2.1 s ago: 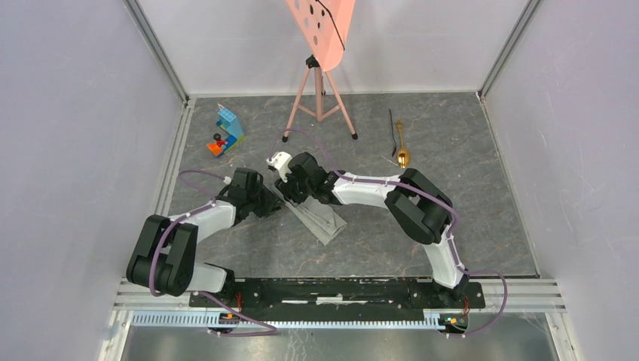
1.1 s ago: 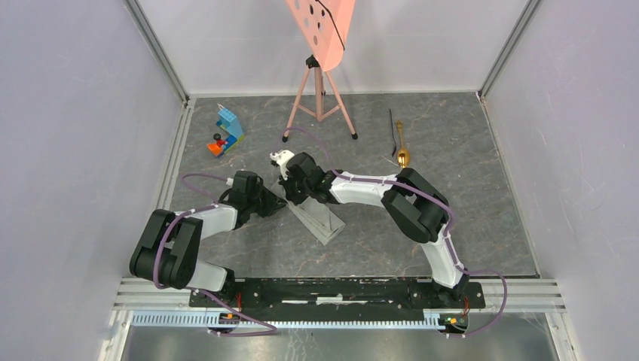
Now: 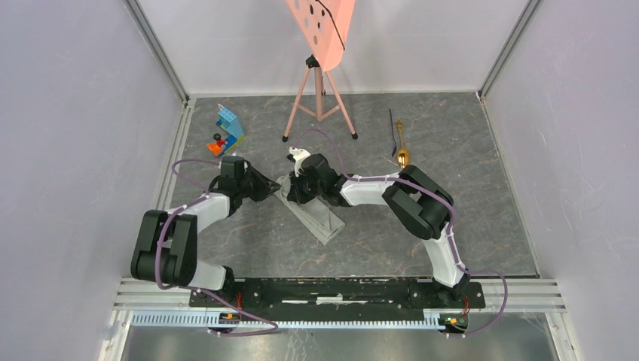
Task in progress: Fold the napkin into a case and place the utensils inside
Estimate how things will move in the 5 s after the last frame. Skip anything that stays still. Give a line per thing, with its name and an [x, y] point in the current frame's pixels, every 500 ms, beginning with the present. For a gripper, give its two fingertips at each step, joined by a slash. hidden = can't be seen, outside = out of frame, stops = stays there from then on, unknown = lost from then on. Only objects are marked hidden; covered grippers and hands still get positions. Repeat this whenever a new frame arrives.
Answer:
grey cloth napkin: [310, 209] [310, 209] [310, 209] [308, 212] [308, 212] [306, 212] [301, 211] [292, 218] [286, 232] [291, 230] [294, 230]
robot's left gripper: [279, 186]/[279, 185] [284, 187]/[284, 187] [284, 187]/[284, 187] [283, 187]/[283, 187] [283, 187]/[283, 187] [280, 187]/[280, 187] [277, 187]/[277, 187] [242, 163]/[252, 156] [229, 176]/[241, 168] [257, 183]/[267, 178] [277, 198]/[283, 194]
robot's right gripper: [289, 197]/[289, 197] [288, 198]/[289, 198] [289, 192]/[293, 191] [283, 198]/[284, 198] [300, 215]/[307, 210] [297, 227]/[309, 211] [303, 218]/[307, 213] [288, 222]/[288, 222] [284, 240]/[284, 240] [304, 220]/[313, 218] [307, 242]/[312, 236]

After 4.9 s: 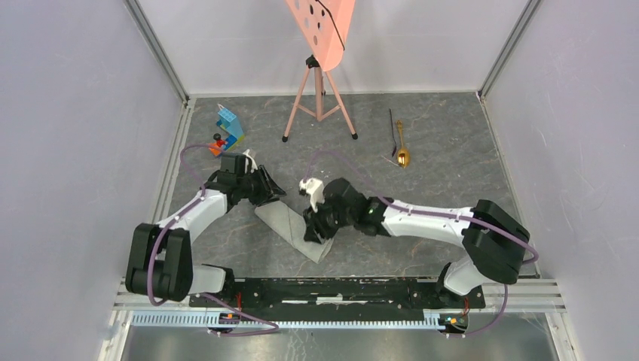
grey cloth napkin: [295, 230] [292, 224] [289, 219] [281, 208] [269, 189] [268, 187] [266, 188] [262, 186] [266, 173] [270, 169] [274, 170]
robot's left gripper: [279, 197]/[285, 193] [264, 200]/[272, 195] [261, 192]/[277, 184] [266, 198]/[282, 191] [268, 205]/[284, 200] [267, 211]/[272, 208] [264, 217]/[269, 214] [258, 200]/[275, 189] [262, 203]/[278, 193] [280, 187]/[291, 172] [277, 171]/[295, 158]
robot's right gripper: [306, 236]/[312, 229] [332, 231]/[338, 225] [319, 246]/[333, 233] [313, 220]/[323, 218] [305, 179]/[320, 171] [286, 183]/[295, 182] [264, 169]/[272, 169] [258, 157]/[270, 155] [316, 167]/[331, 161] [352, 164]/[370, 160] [383, 153]/[404, 152]

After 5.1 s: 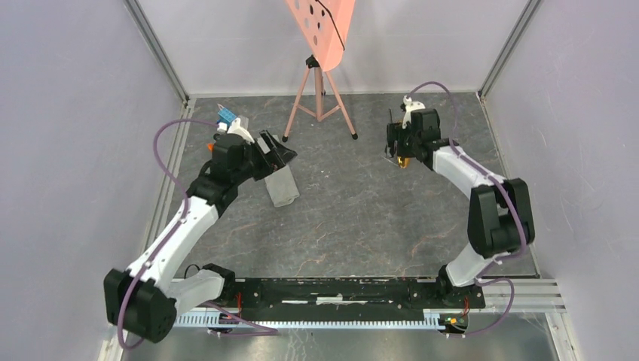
gold spoon: [402, 146] [402, 146] [404, 146] [407, 147] [394, 146] [398, 157] [409, 169] [404, 172] [366, 187] [322, 213] [318, 228]
robot's left gripper: [277, 164]/[296, 154] [284, 193]/[301, 189] [286, 196]/[303, 192] [285, 197]/[302, 193] [303, 199]/[313, 193] [364, 199]/[364, 198] [392, 193]/[383, 187] [390, 189]/[388, 188] [336, 162]/[336, 162] [293, 208]/[293, 208] [297, 212]/[297, 212]
robot's right gripper: [388, 149]/[409, 148] [400, 132]/[410, 130] [401, 143]/[406, 142] [404, 141]/[404, 141] [405, 131]/[405, 131] [398, 159]/[398, 159] [400, 166]/[400, 166] [400, 170]/[400, 170] [382, 188]/[399, 164] [351, 213]/[360, 193] [325, 242]/[326, 230]

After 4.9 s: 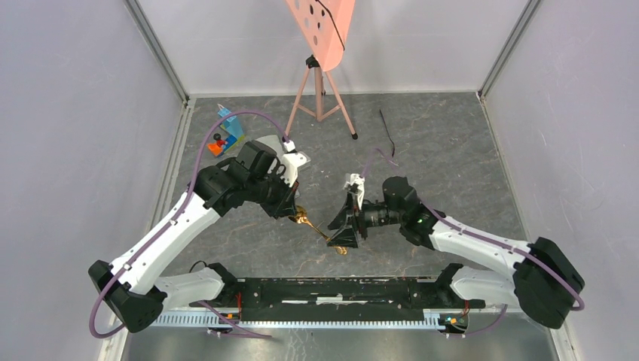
gold spoon: [318, 229] [319, 222] [321, 215] [317, 209] [308, 202] [300, 195] [279, 168] [264, 143] [259, 135] [264, 137] [267, 139]
robot's left gripper: [297, 212]/[297, 212] [299, 211]/[299, 211] [296, 189]/[304, 190] [295, 183]/[305, 183] [291, 176]/[297, 176] [282, 169]/[282, 169] [237, 122]/[237, 122] [243, 111]/[243, 111] [247, 111]/[247, 111] [255, 116]/[255, 116] [259, 120]/[259, 120]
robot's right gripper: [327, 242]/[328, 228] [319, 234]/[319, 234] [320, 217]/[320, 217] [317, 211]/[317, 211] [312, 209]/[312, 209] [301, 199]/[304, 196] [282, 192]/[282, 192] [284, 202]/[284, 202] [286, 197]/[286, 197] stops

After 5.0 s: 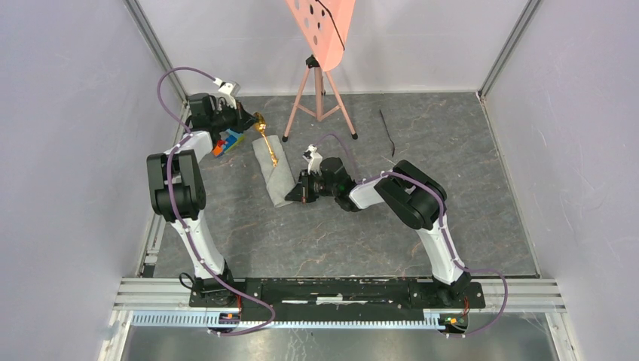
gold spoon: [267, 139] [267, 139] [270, 150] [275, 159] [277, 163] stops
dark fork: [387, 133] [387, 133] [387, 133] [387, 133] [387, 133] [387, 133] [387, 133] [388, 133] [388, 133] [390, 142] [371, 177]
robot's left gripper: [259, 120]/[259, 120] [262, 122]/[262, 122] [264, 132]/[264, 132] [272, 137]/[272, 137] [275, 144]/[275, 144] [272, 149]/[276, 148] [243, 122]/[264, 120] [272, 181]/[293, 187] [271, 188]/[292, 196] [267, 180]/[290, 189] [279, 166]/[298, 177]
robot's right gripper: [287, 197]/[287, 197] [287, 197]/[287, 197] [286, 196]/[286, 196] [286, 196]/[286, 196] [286, 196]/[286, 196] [286, 196]/[286, 196] [290, 186]/[299, 182] [379, 148]/[403, 146] [393, 149]/[403, 148] [411, 160]/[411, 160] [390, 192]/[390, 192]

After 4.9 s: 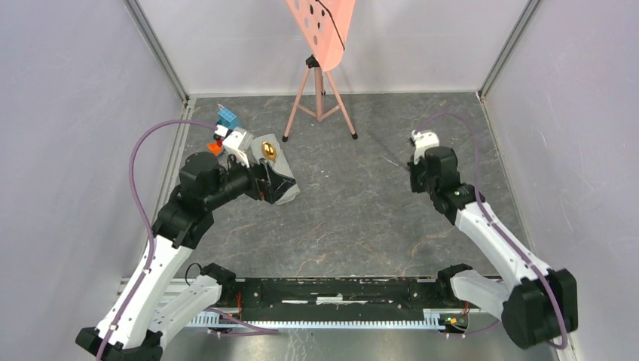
dark fork: [391, 153] [315, 243] [301, 248] [297, 249] [293, 238] [294, 207] [294, 186] [293, 189] [293, 190] [283, 178] [264, 150]
robot's left gripper: [273, 170]/[294, 179] [304, 199]/[317, 212] [319, 232]/[326, 245] [322, 235]/[326, 241] [322, 229]/[322, 229] [295, 176]/[295, 176] [298, 159]/[298, 159] [284, 161]/[291, 161] [289, 162]/[291, 162] [281, 158]/[281, 158] [244, 125]/[244, 125]
robot's right gripper: [411, 176]/[411, 176] [346, 237]/[346, 237] [330, 234]/[330, 234] [329, 236]/[329, 236] [329, 236]/[333, 214] [310, 213]/[324, 196] [285, 217]/[290, 212] [287, 215]/[287, 215] [287, 217]/[287, 217] [285, 215]/[290, 209] [283, 183]/[286, 181]

